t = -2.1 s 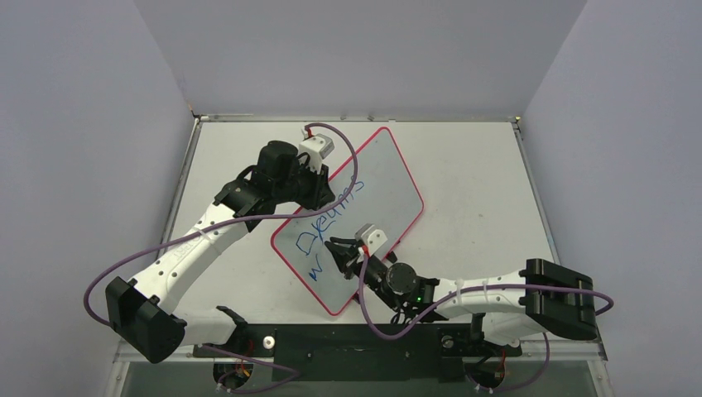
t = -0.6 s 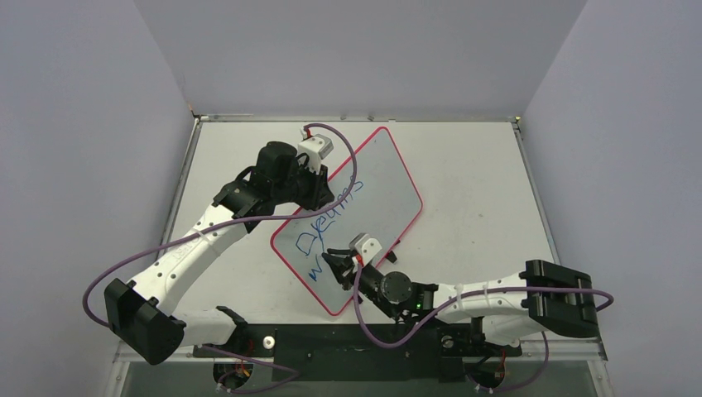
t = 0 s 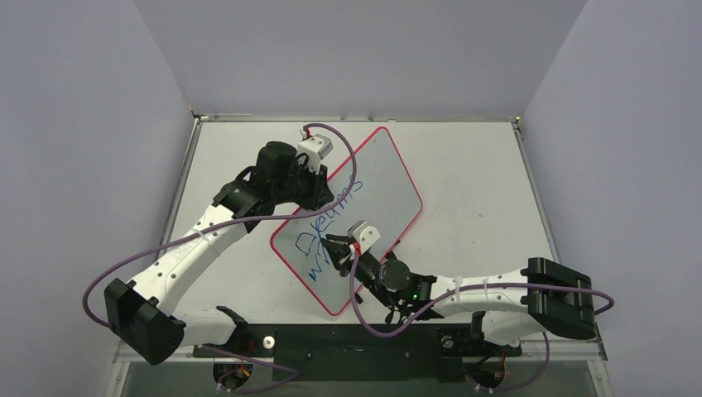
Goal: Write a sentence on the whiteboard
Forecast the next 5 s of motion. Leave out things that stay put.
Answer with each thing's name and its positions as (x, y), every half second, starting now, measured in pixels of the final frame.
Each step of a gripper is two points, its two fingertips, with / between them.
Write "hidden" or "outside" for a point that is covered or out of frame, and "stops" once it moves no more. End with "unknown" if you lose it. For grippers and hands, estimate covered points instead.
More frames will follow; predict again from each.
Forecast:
blue marker: (335, 243) (341, 241) (347, 251) (340, 262) (344, 250) (349, 233) (348, 238) (351, 243) (350, 241) (349, 230) (353, 226)
robot's right gripper: (322, 237)/(326, 234) (330, 234)/(334, 231) (335, 247)/(339, 244) (327, 257)/(330, 254) (340, 233)/(344, 230) (336, 228)/(340, 225) (334, 230)/(338, 227) (342, 239)/(345, 236) (338, 235)/(341, 232) (337, 223)/(341, 220) (345, 216)/(348, 214)

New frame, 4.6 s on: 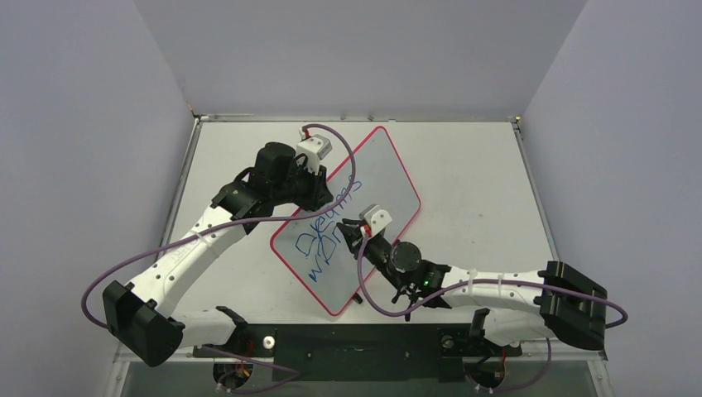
blue marker: (349, 228) (354, 226) (354, 227) (355, 226) (357, 222) (359, 218) (355, 217) (358, 224) (362, 230) (363, 225) (364, 216)
robot's right gripper: (339, 222)/(342, 219) (345, 216)/(348, 214) (345, 221)/(348, 218) (344, 219)/(348, 216) (350, 213)/(354, 211) (349, 211)/(353, 209) (343, 211)/(347, 208) (347, 218)/(350, 216) (353, 228)/(357, 226) (352, 211)/(356, 209) (355, 203)/(359, 202)

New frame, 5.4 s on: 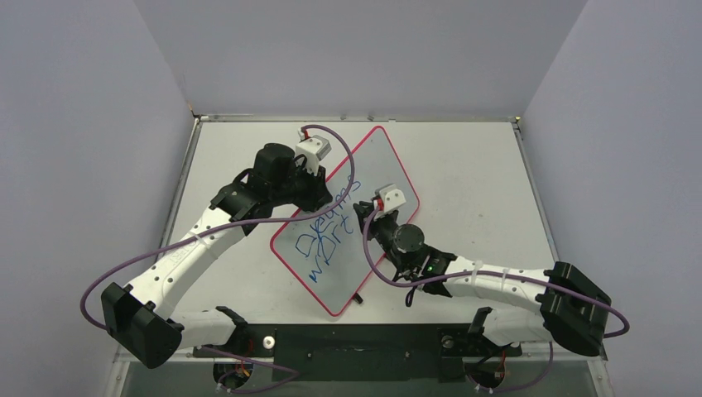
blue marker: (364, 209) (370, 220) (367, 216) (366, 208) (370, 205) (374, 209) (384, 207) (392, 205) (401, 202) (407, 196) (412, 191)
robot's right gripper: (355, 204)/(359, 202) (361, 216)/(365, 214) (358, 211)/(362, 209) (358, 202)/(362, 200) (361, 200)/(365, 199) (366, 206)/(370, 205) (376, 200)/(380, 199) (383, 199)/(387, 198) (392, 195)/(396, 193) (398, 187)/(402, 186) (403, 183)/(406, 182)

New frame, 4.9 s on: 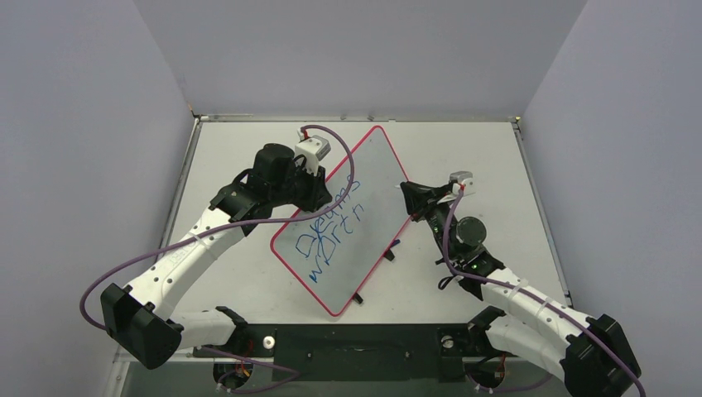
blue marker: (412, 191) (408, 192) (402, 194) (386, 204) (352, 270) (344, 281) (339, 277) (345, 289) (345, 291) (346, 292) (341, 284)
robot's right gripper: (403, 183)/(407, 182) (398, 184)/(401, 183) (392, 187)/(395, 186) (376, 196)/(379, 195) (340, 265)/(342, 262) (329, 280)/(331, 276) (325, 273)/(327, 270) (332, 287)/(334, 284) (331, 289)/(333, 286) (332, 290)/(334, 287) (327, 279)/(330, 276)

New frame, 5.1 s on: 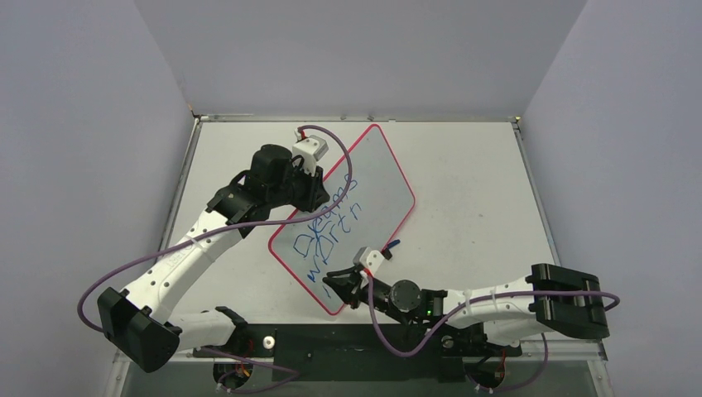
robot's right gripper: (324, 277)/(326, 274) (322, 275)/(325, 272) (323, 270)/(325, 267) (323, 278)/(326, 275) (322, 286)/(325, 282) (328, 279)/(331, 275) (330, 268)/(333, 264) (328, 267)/(330, 263) (327, 272)/(330, 268) (332, 276)/(335, 273) (324, 259)/(327, 256)

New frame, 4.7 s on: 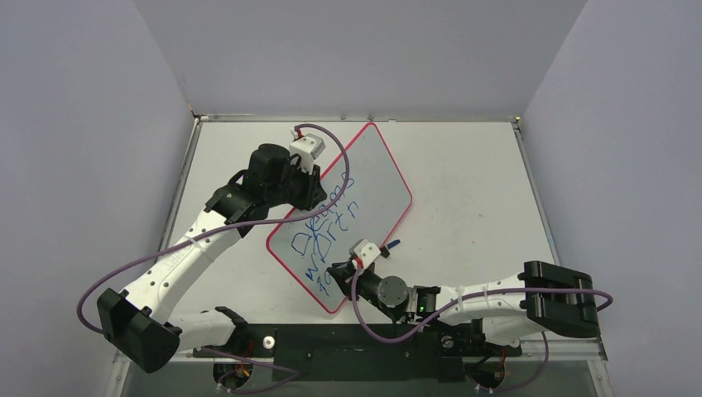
blue marker: (340, 270) (341, 265) (346, 262) (347, 260) (347, 261) (348, 264) (349, 262) (347, 253) (346, 250) (351, 249) (355, 249)
robot's right gripper: (328, 266)/(331, 263) (325, 260)/(328, 257) (336, 262)/(339, 259) (336, 258)/(339, 255) (334, 258)/(337, 256) (339, 265)/(342, 262) (339, 263)/(342, 261) (336, 251)/(339, 249) (333, 250)/(337, 248) (339, 258)/(342, 255) (345, 251)/(348, 248)

